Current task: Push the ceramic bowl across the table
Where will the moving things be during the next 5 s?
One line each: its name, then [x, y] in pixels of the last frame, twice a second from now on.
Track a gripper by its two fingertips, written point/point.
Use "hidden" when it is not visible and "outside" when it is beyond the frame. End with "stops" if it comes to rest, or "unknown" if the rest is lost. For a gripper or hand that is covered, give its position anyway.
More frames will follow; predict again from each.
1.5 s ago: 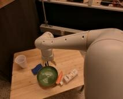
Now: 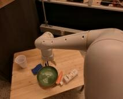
robot's right gripper: [43, 65]/[55, 64] [43, 65]/[55, 64] [43, 65]/[55, 64] [43, 67]/[56, 66] [47, 75]/[59, 75] [46, 79]/[57, 79] [44, 79]/[54, 78] [47, 75]/[49, 75] [49, 73]/[50, 73] [48, 68]/[49, 68] [49, 70]/[50, 69]

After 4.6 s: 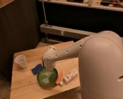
green ceramic bowl: [47, 76] [47, 76] [47, 76] [47, 76] [48, 75] [50, 73] [51, 72] [52, 70] [53, 69] [54, 68] [55, 66]
black and white striped object: [45, 61] [45, 61] [45, 61] [45, 61] [45, 60] [45, 60] [45, 59] stops
robot's right gripper: [48, 68]/[49, 68] [49, 70]/[50, 69] [47, 70]/[48, 69] [47, 69]/[48, 69] [48, 66]/[49, 66] [50, 64]/[51, 64] [51, 64]/[52, 64] [53, 62]/[53, 62] [54, 62]/[55, 62] [55, 61]/[56, 60] [56, 59]/[56, 59]

